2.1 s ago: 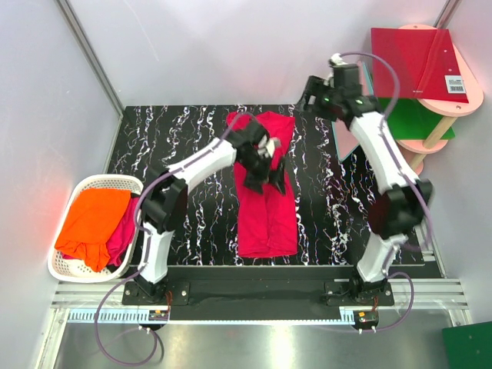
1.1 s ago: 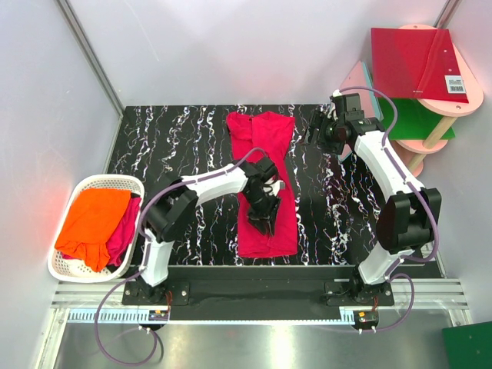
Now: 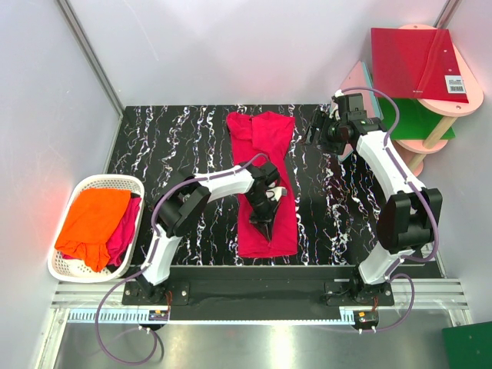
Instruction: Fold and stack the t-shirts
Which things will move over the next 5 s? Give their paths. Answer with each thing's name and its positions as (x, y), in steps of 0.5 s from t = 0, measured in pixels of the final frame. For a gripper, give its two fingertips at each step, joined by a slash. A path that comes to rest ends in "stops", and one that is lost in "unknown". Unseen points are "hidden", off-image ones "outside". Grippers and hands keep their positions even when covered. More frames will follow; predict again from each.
red t-shirt: (264, 184) (264, 184) (263, 183) (263, 183) (263, 183) (263, 183) (263, 183) (262, 183) (262, 173) (263, 162) (263, 156)
robot's left gripper: (270, 240)/(270, 240) (267, 240)/(267, 240) (264, 246)/(265, 247) (248, 228)/(272, 233) (207, 223)/(229, 213) (231, 242)/(251, 232) (240, 249)/(258, 240) (240, 255)/(245, 253) (242, 242)/(242, 242) (241, 186)/(241, 186) (240, 178)/(259, 166)
robot's right gripper: (301, 142)/(321, 150) (300, 144)/(319, 152) (299, 146)/(318, 153) (295, 148)/(314, 156) (292, 188)/(306, 200) (294, 222)/(308, 236) (294, 238)/(306, 252) (276, 235)/(284, 243) (283, 231)/(283, 231) (278, 200)/(278, 200) (280, 169)/(280, 169)

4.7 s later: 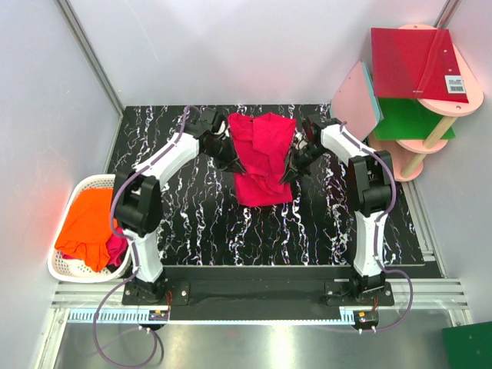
robot's left gripper: (245, 172)/(245, 172) (239, 178)/(258, 165) (233, 179)/(253, 167) (228, 185)/(244, 177) (237, 182)/(237, 182) (235, 184)/(235, 184) (233, 190)/(242, 184) (244, 179)/(244, 179) (234, 190)/(252, 176) (253, 203)/(267, 191) (266, 201)/(266, 201)
robot's right gripper: (281, 184)/(281, 184) (278, 175)/(278, 175) (272, 144)/(284, 156) (282, 144)/(282, 144) (268, 175)/(268, 175) (271, 156)/(271, 156) (278, 145)/(295, 153) (275, 164)/(275, 164) (283, 163)/(292, 168) (293, 186)/(310, 199) (289, 182)/(295, 189)

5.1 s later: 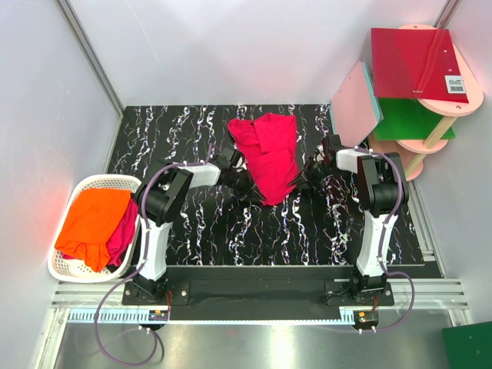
red t-shirt: (268, 157) (278, 167) (281, 170) (277, 166) (279, 159) (281, 151) (282, 150) (280, 147) (278, 145) (268, 144) (267, 146)
robot's left gripper: (266, 201)/(266, 201) (261, 211)/(261, 211) (262, 204)/(262, 204) (268, 171)/(268, 171) (265, 154)/(268, 148) (254, 153)/(261, 134) (266, 139)/(266, 139) (293, 167)/(293, 167) (263, 122)/(263, 122) (246, 121)/(246, 121) (232, 109)/(232, 109)
robot's right gripper: (290, 186)/(290, 187) (295, 206)/(295, 206) (296, 202)/(296, 202) (289, 162)/(289, 162) (287, 152)/(287, 152) (282, 132)/(296, 145) (299, 116)/(299, 116) (303, 139)/(303, 139) (300, 146)/(300, 146) (275, 143)/(275, 143) (281, 161)/(281, 161)

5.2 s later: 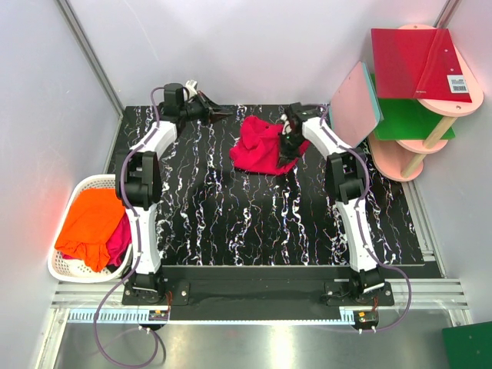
red t-shirt: (267, 147) (274, 183) (274, 184) (274, 184) (274, 181) (273, 180) (275, 178) (275, 178) (276, 178) (277, 177) (274, 173)
robot's left gripper: (231, 111)/(231, 111) (228, 129)/(228, 128) (222, 152)/(233, 138) (239, 165)/(253, 164) (249, 177)/(249, 177) (242, 172)/(242, 172) (240, 172)/(249, 170) (252, 178)/(260, 175) (250, 180)/(260, 177) (255, 174)/(255, 174) (250, 145)/(250, 145)
robot's right gripper: (277, 168)/(277, 168) (285, 207)/(285, 207) (278, 168)/(302, 165) (283, 169)/(304, 175) (277, 164)/(278, 164) (281, 162)/(281, 162) (285, 159)/(285, 159) stops

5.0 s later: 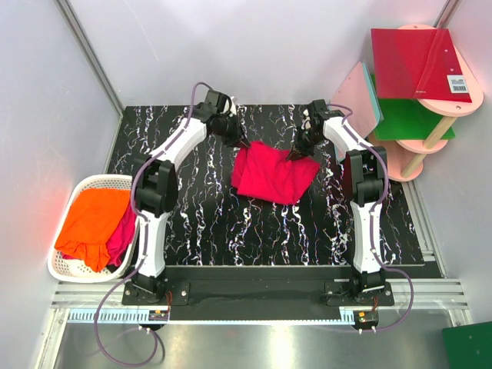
red t-shirt: (274, 173) (273, 173) (275, 174) (277, 174) (279, 175) (280, 175) (280, 172) (281, 168) (280, 168) (280, 167) (277, 162)
robot's left gripper: (250, 146)/(250, 146) (245, 157)/(261, 146) (245, 156)/(259, 144) (261, 155)/(261, 155) (265, 145)/(265, 145) (274, 140)/(274, 140) (260, 153)/(271, 137) (254, 151)/(265, 136) (271, 145)/(271, 145) (280, 162)/(280, 162) (266, 158)/(266, 158)
robot's right gripper: (288, 160)/(288, 160) (288, 160)/(288, 160) (290, 156)/(290, 156) (291, 162)/(291, 162) (294, 163)/(294, 163) (302, 173)/(302, 173) (301, 165)/(301, 165) (297, 147)/(315, 154) (293, 147)/(293, 147) (284, 168)/(284, 168) (281, 154)/(281, 154)

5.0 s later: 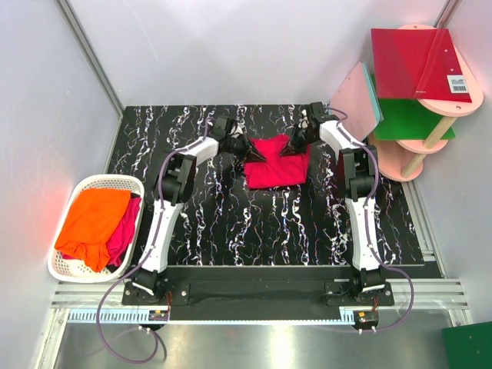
red t-shirt: (277, 162) (276, 162) (276, 162) (276, 162) (276, 162) (273, 164) (268, 168) (268, 168) (269, 168) (268, 167) (264, 166)
pink folder with teal edge: (355, 111) (355, 111) (355, 111) (355, 111) (355, 111) (355, 111) (355, 111) (355, 111) (354, 112) (350, 114) (340, 118)
robot's left gripper: (267, 159)/(267, 159) (258, 145)/(258, 145) (249, 155)/(250, 154) (253, 166)/(256, 163) (256, 166)/(256, 166) (251, 164)/(251, 164) (233, 179)/(251, 167) (265, 140)/(265, 140) (268, 161)/(268, 161) (255, 156)/(255, 156) (241, 135)/(241, 135)
robot's right gripper: (281, 154)/(281, 154) (282, 143)/(282, 143) (282, 145)/(282, 145) (281, 146)/(281, 146) (281, 147)/(281, 147) (282, 149)/(282, 149) (283, 149)/(283, 149) (282, 150)/(282, 150) (282, 154)/(282, 154) (283, 152)/(283, 152) (283, 139)/(283, 139)

